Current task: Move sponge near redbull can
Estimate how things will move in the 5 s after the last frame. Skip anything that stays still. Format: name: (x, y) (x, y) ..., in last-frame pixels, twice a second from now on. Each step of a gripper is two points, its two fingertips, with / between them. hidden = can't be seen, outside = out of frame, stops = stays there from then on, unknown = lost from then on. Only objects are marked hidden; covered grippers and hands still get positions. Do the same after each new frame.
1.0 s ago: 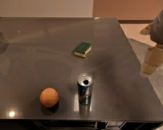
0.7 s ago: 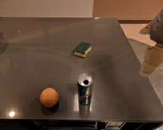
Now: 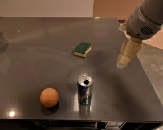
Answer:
green and yellow sponge: (83, 50) (83, 50) (83, 50) (83, 50) (83, 50) (83, 50) (83, 50) (82, 50) (83, 50) (88, 50) (93, 53)
robot gripper: (120, 67)/(119, 29) (104, 62)/(104, 30) (97, 59)/(98, 32) (94, 57)/(95, 34) (93, 56)/(94, 36) (89, 56)/(90, 36) (86, 56)/(87, 40) (85, 55)/(85, 43) (86, 55)/(85, 46) (93, 55)/(89, 45) (100, 58)/(94, 47)

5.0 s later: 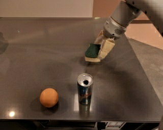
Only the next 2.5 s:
green and yellow sponge: (93, 53) (95, 62) (95, 71) (95, 76) stops
robot gripper: (100, 58)/(94, 47) (102, 68)/(94, 55) (102, 77)/(93, 62) (102, 82)/(93, 67) (101, 82)/(92, 67) (106, 86)/(93, 58)

